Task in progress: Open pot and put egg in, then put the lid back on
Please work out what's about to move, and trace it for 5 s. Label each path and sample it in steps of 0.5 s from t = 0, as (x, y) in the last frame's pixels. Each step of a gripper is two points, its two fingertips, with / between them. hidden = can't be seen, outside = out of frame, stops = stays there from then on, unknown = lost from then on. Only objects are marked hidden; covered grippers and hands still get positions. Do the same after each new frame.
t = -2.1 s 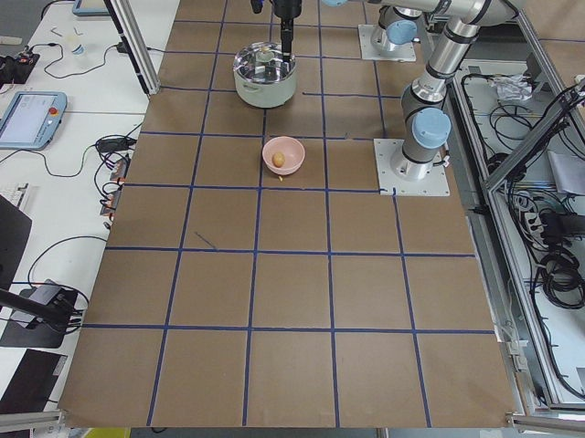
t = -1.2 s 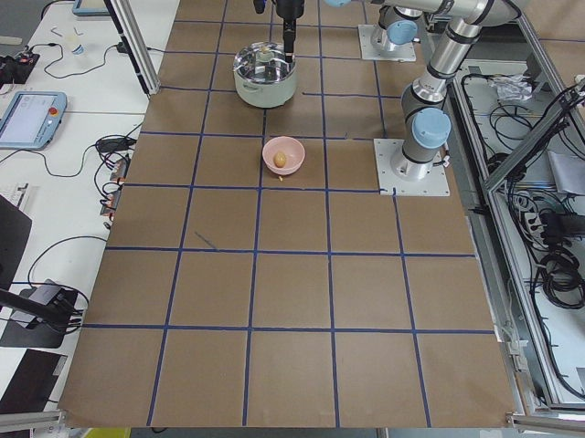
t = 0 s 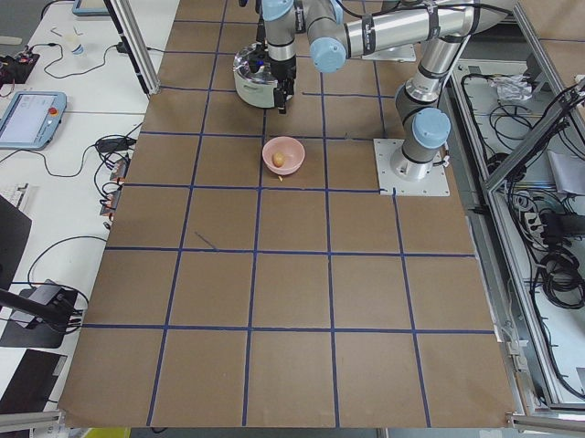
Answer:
robot's left gripper: (284, 115)/(291, 98) (280, 139)/(290, 122) (277, 150)/(290, 134) (275, 151)/(290, 136) (274, 152)/(291, 138) (277, 156)/(293, 142) (278, 157)/(293, 143) (276, 158)/(294, 147) (274, 161)/(294, 152) stops
robot's right gripper: (259, 52)/(263, 40) (259, 56)/(263, 44) (261, 59)/(264, 48) (263, 59)/(265, 50) (263, 58)/(265, 51) (263, 58)/(265, 51) (262, 58)/(265, 52) (261, 55)/(264, 49) (259, 50)/(262, 45) stops

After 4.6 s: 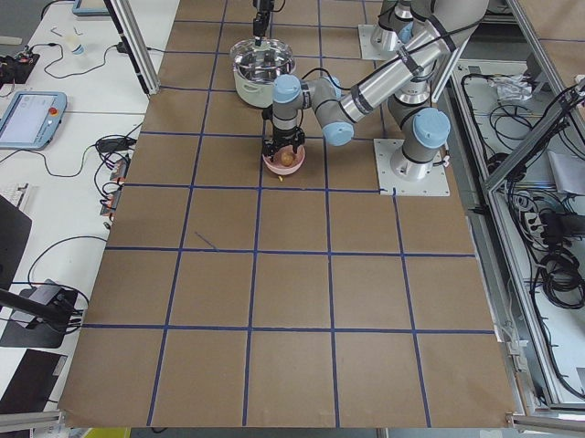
glass pot lid: (261, 54) (261, 51) (261, 47) (261, 41) (261, 32) (262, 22) (264, 14) (266, 10) (268, 5) (270, 3) (272, 2)
robot's right gripper: (258, 47)/(262, 43) (259, 47)/(262, 43) (258, 46)/(262, 41) (256, 33)/(261, 30) (256, 24)/(261, 22) (257, 12)/(263, 10) (258, 6)/(264, 6) (261, 1)/outside outside outside outside

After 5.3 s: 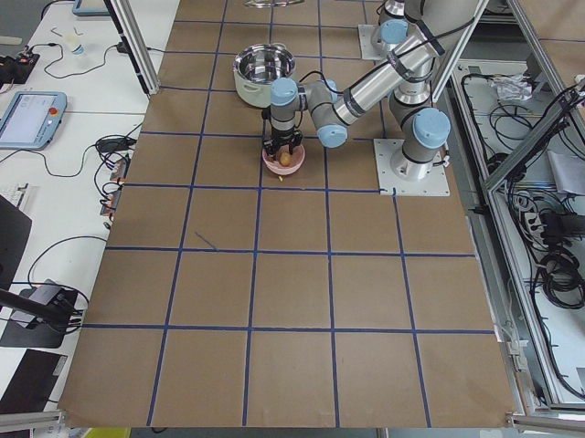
brown egg: (285, 159) (285, 159) (284, 159) (283, 160) (281, 142) (278, 124) (275, 106) (271, 89) (266, 72) (263, 67) (260, 67)
robot's left gripper: (275, 159)/(290, 154) (277, 159)/(288, 155) (277, 159)/(287, 155) (277, 158)/(287, 155) (278, 153)/(288, 148) (277, 138)/(287, 132) (266, 105)/(274, 99) (266, 80)/(271, 73) (259, 72)/(263, 64) (256, 71)/(259, 63) (250, 69)/(254, 62)

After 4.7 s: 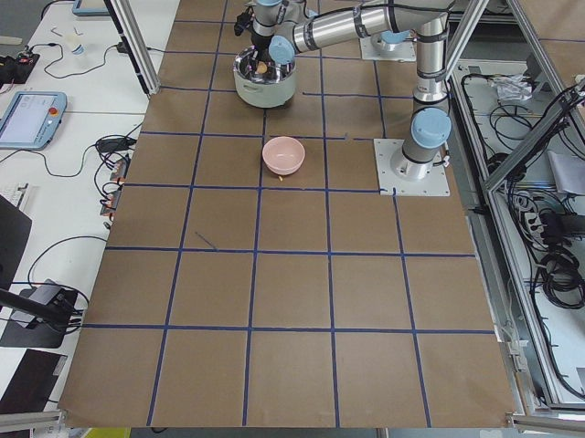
brown egg: (261, 68) (259, 66) (256, 65) (253, 68) stops
glass pot lid: (274, 1) (274, 1) (274, 1) (274, 1) (274, 3) (274, 7) (272, 23) (270, 38) (267, 44) (264, 50) (262, 55)
robot's left gripper: (254, 70)/(257, 63) (249, 68)/(253, 61) (247, 68)/(251, 60) (246, 68)/(250, 59) (243, 62)/(250, 46) (246, 62)/(252, 44) (268, 57)/(273, 39) (281, 47)/(286, 29) (284, 56)/(288, 38) stops
robot's right gripper: outside outside outside outside outside outside (275, 7)/(280, 6) (262, 38)/(267, 36) (259, 48)/(264, 46) (258, 47)/(263, 45) (257, 43)/(262, 40)

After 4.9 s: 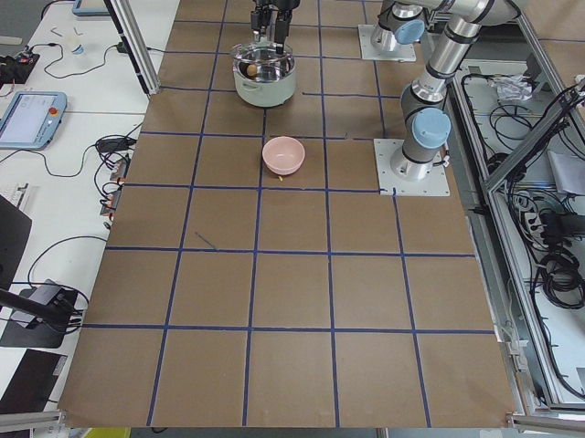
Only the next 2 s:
robot's right gripper: (257, 44)/(262, 41) (257, 43)/(262, 40) (258, 44)/(264, 41) (259, 45)/(266, 41) (262, 24)/(269, 18)

